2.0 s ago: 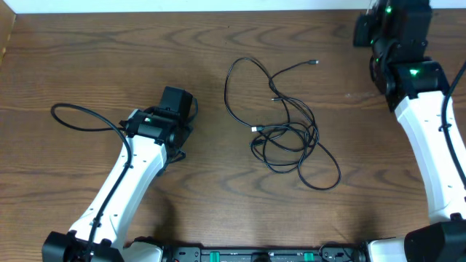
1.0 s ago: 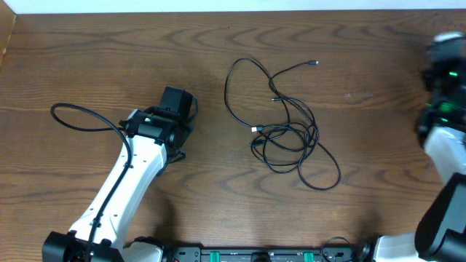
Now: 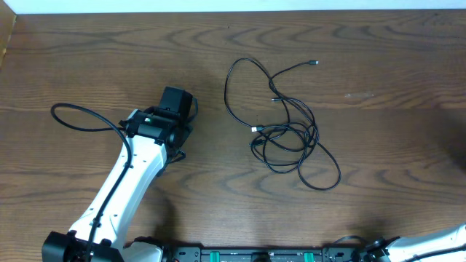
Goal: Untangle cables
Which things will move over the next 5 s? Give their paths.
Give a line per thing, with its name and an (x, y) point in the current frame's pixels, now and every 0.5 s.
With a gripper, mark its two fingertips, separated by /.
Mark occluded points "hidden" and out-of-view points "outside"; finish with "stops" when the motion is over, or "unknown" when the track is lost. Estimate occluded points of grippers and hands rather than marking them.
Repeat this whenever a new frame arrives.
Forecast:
black cable: (284, 125) (284, 125) (284, 125) (284, 125) (284, 125) (284, 125) (283, 126) (278, 128) (272, 131) stops
robot's left gripper: (153, 161)/(175, 132) (154, 161)/(175, 132) (153, 161)/(175, 133) (153, 161)/(175, 133) (154, 161)/(175, 132) (153, 161)/(175, 132) (154, 161)/(175, 132) (153, 161)/(175, 132) (155, 157)/(176, 128) (185, 138)/(209, 112) (230, 143)/(261, 132)
robot's right gripper: outside outside (463, 116)/outside (303, 68)/(334, 58) (260, 105)/(286, 94) (273, 117)/(295, 107) (285, 123)/(307, 116) (270, 125)/(270, 125) (266, 131)/(276, 129) (300, 120)/(324, 119) (305, 121)/(336, 121)

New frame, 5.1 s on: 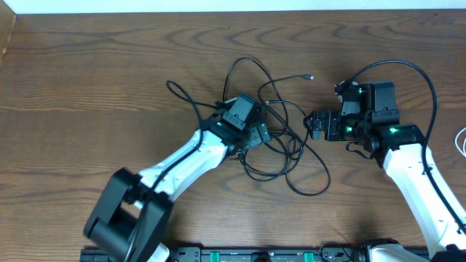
black cable with silver plug: (277, 135) (277, 135) (277, 135) (277, 135) (277, 135) (272, 134) (271, 134) (274, 132) (277, 119) (277, 119) (280, 122)
black cable: (271, 131) (271, 131) (270, 131) (270, 131) (269, 132) (263, 127) (261, 127) (262, 127) (269, 118) stops
robot's left gripper: (234, 142)/(265, 131) (246, 129)/(270, 119) (239, 135)/(257, 119) (243, 135)/(252, 123) (244, 131)/(247, 129) (242, 103)/(245, 101) (240, 99)/(243, 97) (230, 108)/(241, 103) (209, 115)/(237, 104) (212, 124)/(243, 112) (215, 130)/(245, 118)
robot's right gripper: (305, 121)/(337, 121) (307, 120)/(338, 121) (307, 122)/(338, 123) (307, 122)/(338, 123) (307, 122)/(339, 123) (304, 124)/(335, 126) (283, 136)/(309, 134) (283, 146)/(283, 146) (294, 106)/(294, 106) (290, 109)/(290, 109) (302, 120)/(302, 120)

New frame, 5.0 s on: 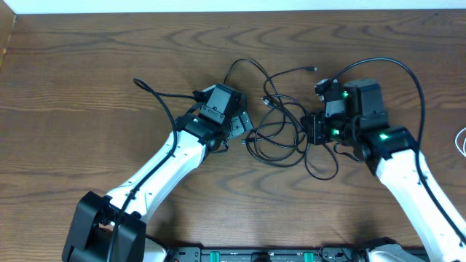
black cable with silver plug: (280, 122) (292, 122) (298, 120) (300, 119) (300, 119) (300, 119) (300, 119) (295, 119) (287, 121) (282, 123) (291, 121)
black cable: (270, 119) (275, 121) (277, 121) (277, 121) (277, 121) (277, 121) (276, 120) (265, 117) (244, 116) (237, 119) (245, 124)
robot's left gripper: (215, 130)/(245, 118) (215, 130)/(245, 118) (216, 130)/(245, 116) (256, 114)/(279, 96) (272, 113)/(281, 101) (275, 108)/(280, 101) (276, 108)/(277, 107) (244, 103)/(245, 103) (193, 112)/(194, 111) (180, 122)/(181, 121) (160, 132)/(161, 131)
robot's right gripper: (302, 120)/(302, 120) (356, 138)/(357, 139) (367, 133)/(367, 133) (358, 132)/(358, 132) (358, 133)/(358, 133) (358, 133)/(358, 133) (358, 134)/(358, 134) (358, 135)/(358, 135) (362, 134)/(362, 134) (374, 136)/(374, 136) (405, 146)/(405, 146)

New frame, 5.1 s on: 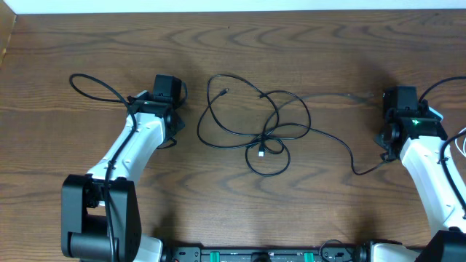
black cable with silver plug: (293, 121) (291, 121) (290, 122) (290, 122) (290, 122) (289, 122) (286, 122) (276, 123) (278, 127) stops
robot's left gripper: (159, 132)/(160, 131) (184, 142)/(204, 127) (217, 149)/(235, 131) (239, 151)/(244, 120) (242, 156)/(243, 129) (240, 145)/(241, 136) (231, 136)/(231, 135) (226, 137)/(227, 137) (224, 137)/(225, 136) (232, 131)/(233, 130) (233, 131)/(234, 130)
robot's right gripper: (403, 145)/(403, 145) (371, 134)/(383, 144) (353, 129)/(368, 140) (349, 131)/(365, 143) (347, 134)/(365, 145) (347, 133)/(365, 144) (338, 131)/(357, 141) (297, 121)/(314, 123) (398, 151)/(398, 151) (340, 104)/(351, 111) (281, 98)/(290, 104)

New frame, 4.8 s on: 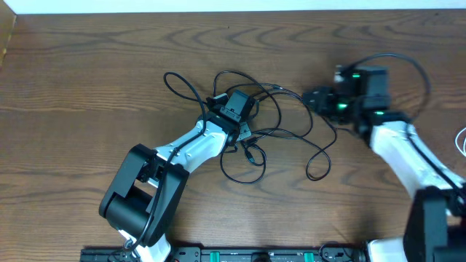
black cable with silver plug: (279, 126) (279, 126) (279, 126) (279, 126) (279, 126) (281, 128) (285, 132) (287, 134) (286, 135) (282, 134) (280, 134)
black cable: (245, 124) (245, 124) (245, 124) (245, 124) (245, 124) (242, 126) (240, 126) (237, 126) (235, 125) stops
robot's left gripper: (233, 131)/(234, 130) (232, 131)/(233, 130) (232, 130)/(233, 130) (232, 130)/(233, 130) (232, 130)/(233, 130) (225, 136)/(226, 135) (215, 137)/(216, 136) (213, 136)/(214, 135) (184, 140)/(185, 139) stops
robot's right gripper: (300, 97)/(309, 103) (257, 101)/(264, 107) (241, 106)/(246, 113) (244, 103)/(248, 107) (237, 99)/(240, 103) (252, 106)/(252, 106) (327, 109)/(327, 109) (355, 125)/(355, 125) (338, 128)/(340, 128) (298, 149)/(304, 149) (274, 157)/(301, 149)

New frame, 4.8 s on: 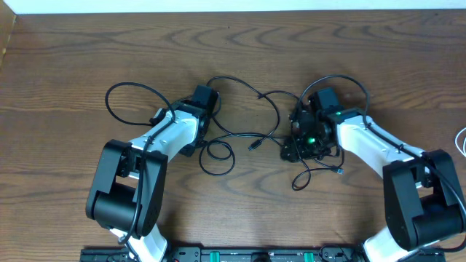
black cable with silver plug: (280, 134) (280, 134) (280, 134) (277, 133) (277, 133) (277, 132) (288, 128) (299, 124) (304, 132) (309, 146) (309, 146)
black cable: (232, 125) (232, 125) (232, 125) (231, 124) (231, 124) (234, 124) (239, 117) (244, 109) (245, 120) (250, 134) (250, 134)
robot's left gripper: (183, 142)/(185, 139) (183, 142)/(185, 139) (183, 142)/(185, 139) (183, 142)/(185, 139) (183, 142)/(185, 139) (181, 145)/(186, 137) (175, 154)/(189, 128) stops
robot's right gripper: (282, 156)/(299, 153) (276, 158)/(302, 149) (281, 146)/(309, 135) (278, 156)/(304, 139) (279, 158)/(305, 140) (292, 150)/(292, 150) (331, 132)/(331, 132) (333, 115)/(333, 115) (357, 104)/(357, 104) (327, 107)/(334, 106) (306, 128)/(324, 130)

